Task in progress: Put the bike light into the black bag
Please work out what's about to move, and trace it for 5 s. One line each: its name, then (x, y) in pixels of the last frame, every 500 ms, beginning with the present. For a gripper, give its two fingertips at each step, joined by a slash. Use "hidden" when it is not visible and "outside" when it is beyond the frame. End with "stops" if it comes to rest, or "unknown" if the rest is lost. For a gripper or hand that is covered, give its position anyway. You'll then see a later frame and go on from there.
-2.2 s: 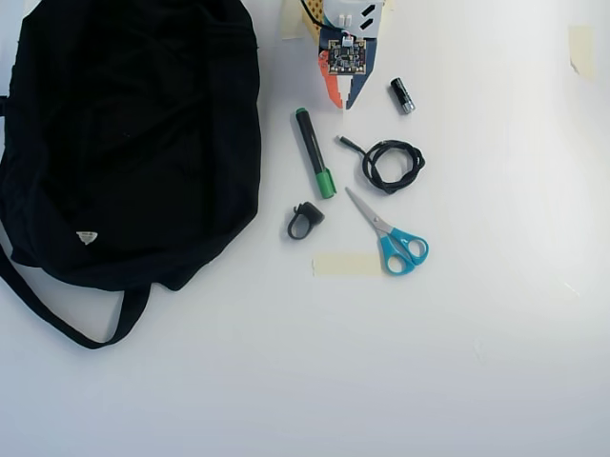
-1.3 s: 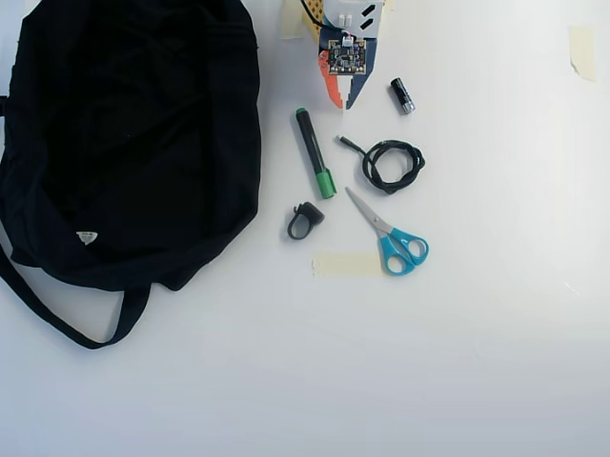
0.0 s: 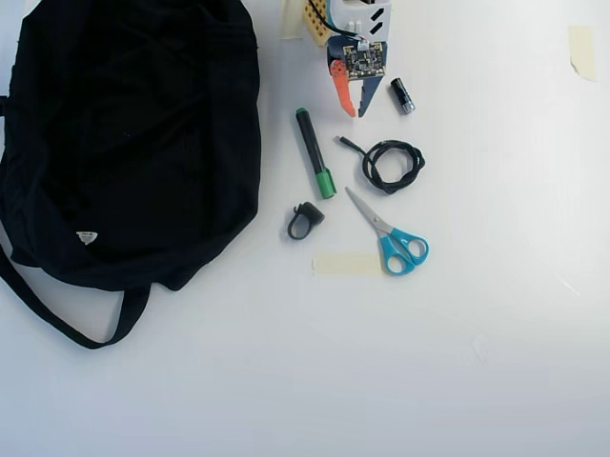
gripper: (356, 121)/(356, 121) (390, 155)/(390, 155) (397, 199)/(397, 199) (346, 235)/(346, 235) (326, 236)/(326, 236) (329, 237)/(329, 237) (265, 207)/(265, 207) (286, 228)/(286, 228) (317, 223)/(317, 223) (315, 223)/(326, 240) (314, 228)/(334, 256)

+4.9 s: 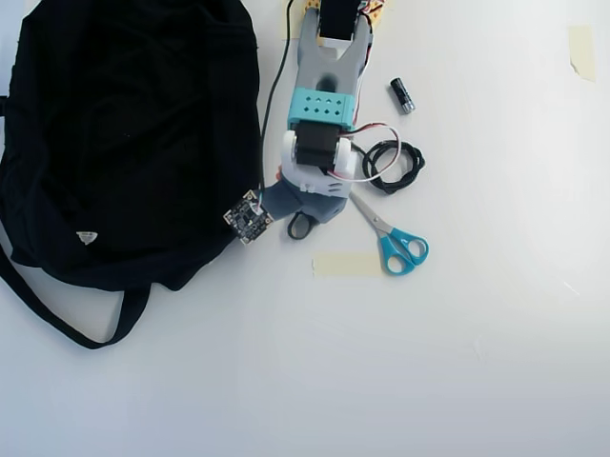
black bike light with strap: (305, 220) (305, 220) (305, 220) (306, 219) (308, 218) hidden hidden hidden (324, 177) (277, 139) (195, 96)
gripper: (314, 224)/(334, 253) (308, 230)/(326, 258) (304, 233)/(321, 261) (307, 226)/(323, 254) (307, 223)/(316, 238) (309, 222)/(309, 222) (317, 226)/(317, 226) (322, 226)/(322, 227) (315, 201)/(315, 201) (255, 161)/(255, 161) (158, 103)/(158, 103)

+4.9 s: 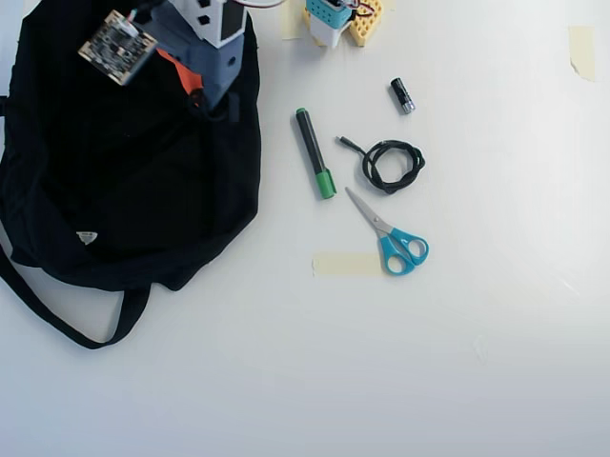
black bike light with strap: (214, 105) (117, 63) (137, 99) (145, 107) stops
gripper: (179, 118)/(179, 118) (87, 68)/(87, 68) (86, 79)/(74, 105) (246, 88)/(247, 88) (328, 125)/(328, 125) (338, 67)/(338, 67) (340, 107)/(340, 107) stops

